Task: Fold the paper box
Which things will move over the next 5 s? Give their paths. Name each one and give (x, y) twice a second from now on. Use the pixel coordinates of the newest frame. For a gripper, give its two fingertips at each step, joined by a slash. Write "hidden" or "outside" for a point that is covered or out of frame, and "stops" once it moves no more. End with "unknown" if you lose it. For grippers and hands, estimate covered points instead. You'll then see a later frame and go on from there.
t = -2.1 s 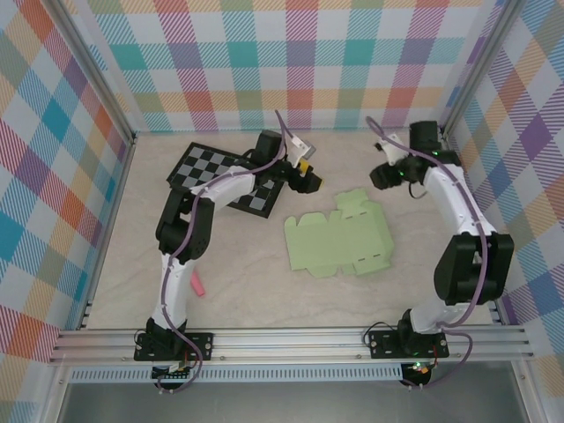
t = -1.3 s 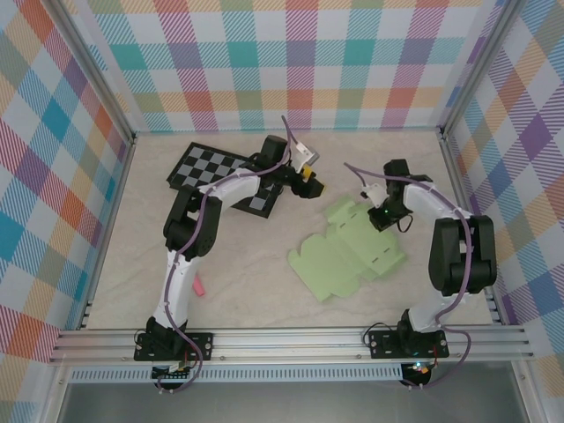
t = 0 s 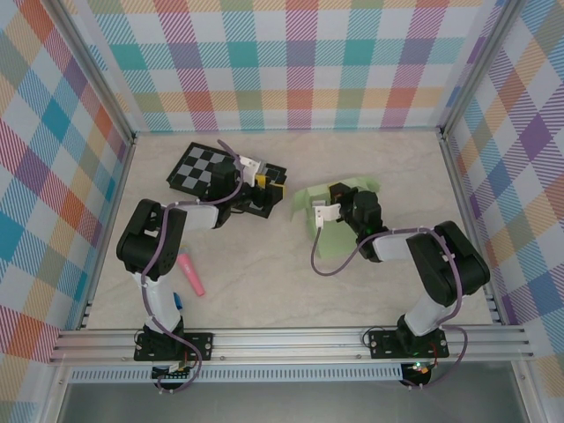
green paper box: (337, 215) (337, 225) (338, 228) (340, 230) (341, 231) (341, 229) (341, 228) (338, 227) (337, 241) stops
robot's left gripper: (272, 180)/(285, 188) (276, 197)/(287, 210) (286, 202)/(296, 218) (293, 205)/(303, 221) (297, 213)/(308, 228) (299, 214)/(310, 229) (299, 206)/(311, 222) (298, 207)/(310, 221) (285, 210)/(301, 224) (279, 217)/(296, 230) (286, 222)/(306, 236)
robot's right gripper: (331, 185)/(331, 185) (326, 194)/(326, 194) (322, 197)/(322, 196) (325, 199)/(325, 199) (325, 201)/(325, 201) (325, 201)/(325, 201) (327, 197)/(327, 197) (327, 198)/(327, 198) (328, 201)/(328, 201) (328, 202)/(328, 202) (329, 195)/(329, 195)

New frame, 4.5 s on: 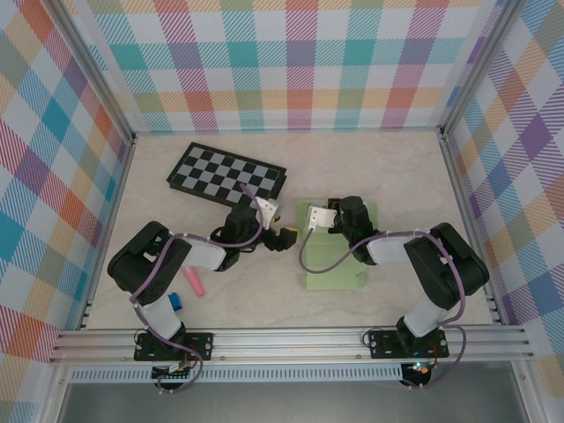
green paper box: (337, 242) (336, 240) (336, 238) (336, 235) (335, 237) (334, 237) (333, 238) (333, 238) (333, 238) (331, 236) (330, 233)
robot's left gripper: (279, 217)/(297, 230) (286, 222)/(306, 236) (288, 230)/(303, 242) (296, 237)/(300, 246) (301, 245)/(302, 253) (304, 245)/(303, 254) (284, 233)/(288, 254) (285, 214)/(292, 226) (300, 225)/(304, 235) (301, 222)/(307, 231) (297, 209)/(307, 218)

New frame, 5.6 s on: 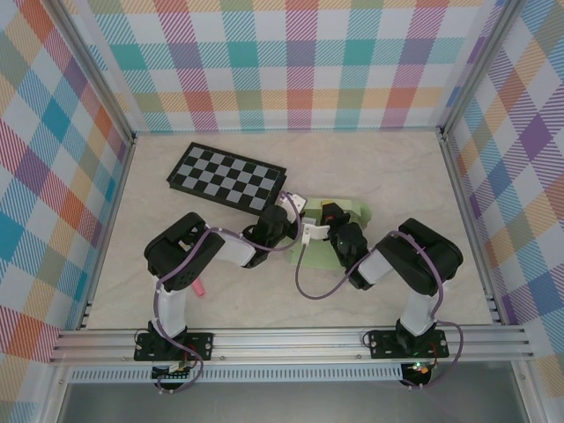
green paper box: (328, 232) (323, 235) (314, 232) (306, 227) (308, 231) (309, 231) (310, 231) (311, 232) (311, 232) (313, 232) (319, 232)
robot's left gripper: (298, 206)/(302, 209) (306, 203)/(308, 204) (302, 202)/(303, 203) (303, 195)/(304, 196) (320, 203)/(320, 205) stops
robot's right gripper: (324, 203)/(324, 203) (315, 211)/(318, 203) (347, 213)/(360, 199) (356, 180)/(366, 179) (327, 190)/(335, 197) (321, 195)/(328, 203) (320, 196)/(328, 203) (318, 199)/(327, 204) (318, 199)/(327, 204) (319, 198)/(328, 204) (323, 197)/(331, 202)

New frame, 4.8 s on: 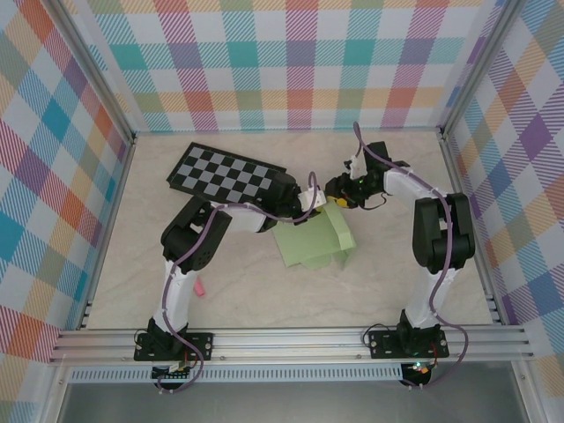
green paper box: (315, 232) (325, 232) (332, 232) (334, 230) (335, 228) (334, 227) (333, 227) (335, 225) (340, 224) stops
robot's left gripper: (320, 202)/(321, 208) (326, 204)/(327, 206) (331, 202)/(331, 204) (325, 200)/(331, 209) (310, 198)/(317, 207) (321, 184)/(328, 195) (328, 193)/(330, 199) (333, 193)/(334, 194) (335, 192)/(336, 193) (338, 196)/(338, 196) (341, 196)/(341, 197)
robot's right gripper: (323, 197)/(331, 202) (330, 196)/(340, 202) (337, 194)/(346, 201) (339, 194)/(351, 199) (338, 185)/(352, 186) (336, 182)/(350, 183) (334, 190)/(344, 191) (335, 190)/(346, 191) (336, 189)/(350, 190) (343, 180)/(357, 182) (337, 185)/(352, 186)

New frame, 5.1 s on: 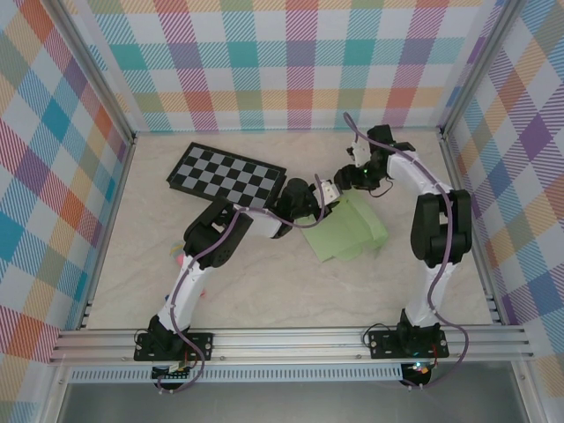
green paper box: (344, 225) (345, 225) (345, 225) (346, 229) (347, 234) (347, 240) (347, 245) (348, 245) (349, 245) (352, 244) (356, 237)
robot's left gripper: (341, 196)/(341, 197) (342, 195)/(342, 195) (340, 192)/(344, 198) (324, 201)/(330, 212) (311, 175)/(317, 195) (322, 197)/(324, 217) (325, 210)/(322, 230) (327, 213)/(324, 226) (329, 215)/(327, 228) (330, 216)/(329, 227) (331, 212)/(331, 223)
robot's right gripper: (337, 186)/(351, 186) (337, 190)/(352, 189) (338, 191)/(349, 189) (337, 193)/(346, 190) (330, 196)/(336, 189) (328, 211)/(330, 201) (327, 214)/(329, 204) (325, 217)/(327, 207) (324, 219)/(327, 209) (326, 219)/(329, 208) (331, 200)/(338, 184)

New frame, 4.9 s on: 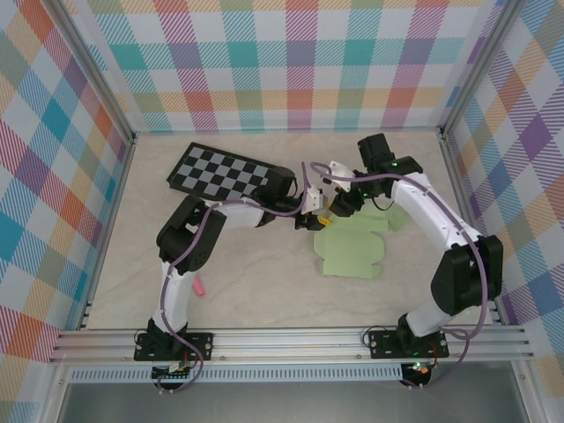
green paper box: (356, 239) (356, 227) (357, 226) (358, 223) (357, 217) (354, 215) (351, 213) (350, 212) (347, 209) (342, 205) (339, 207)
robot's left gripper: (332, 212)/(331, 223) (329, 207)/(331, 218) (328, 208)/(330, 219) (330, 205)/(333, 217) (329, 195)/(331, 207) (326, 197)/(327, 208) (326, 195)/(327, 206) (325, 194)/(326, 204) (314, 193)/(316, 202) (312, 187)/(316, 195) (311, 197)/(314, 206)
robot's right gripper: (330, 207)/(336, 192) (369, 179)/(398, 170) (364, 185)/(373, 190) (338, 197)/(342, 199) (334, 185)/(336, 186) (330, 191)/(330, 191) (330, 189)/(332, 191) (350, 178)/(359, 187) (383, 195)/(395, 202) stops

